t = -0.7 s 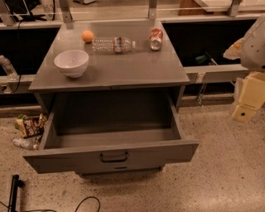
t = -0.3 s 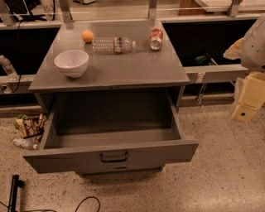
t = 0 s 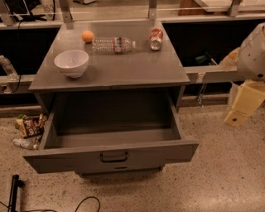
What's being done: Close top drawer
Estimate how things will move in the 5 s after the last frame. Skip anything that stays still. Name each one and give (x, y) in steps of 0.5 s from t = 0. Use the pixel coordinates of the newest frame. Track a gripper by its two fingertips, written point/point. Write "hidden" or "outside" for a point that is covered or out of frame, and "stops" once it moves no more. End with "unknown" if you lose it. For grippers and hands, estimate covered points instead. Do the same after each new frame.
gray top drawer: (113, 129) (113, 129) (113, 129) (113, 129) (113, 129) (113, 129) (113, 129) (113, 126) (113, 120) (113, 116) (112, 112)
robot gripper with yellow fingers: (217, 68)/(226, 125) (196, 111)/(199, 137) (177, 136)/(177, 146) (165, 146)/(165, 151) (165, 148)/(164, 153) (163, 151)/(163, 156) (160, 152)/(160, 157) (158, 149)/(158, 154) (157, 141)/(157, 146) (156, 134)/(157, 139) (155, 129)/(155, 134)

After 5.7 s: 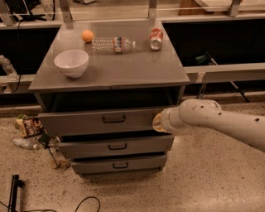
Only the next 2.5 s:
robot gripper with yellow fingers: (153, 122)/(154, 127) (153, 120)/(153, 125) (154, 117)/(154, 122) (156, 117)/(157, 121) (167, 116)/(167, 120) (176, 116)/(176, 120)

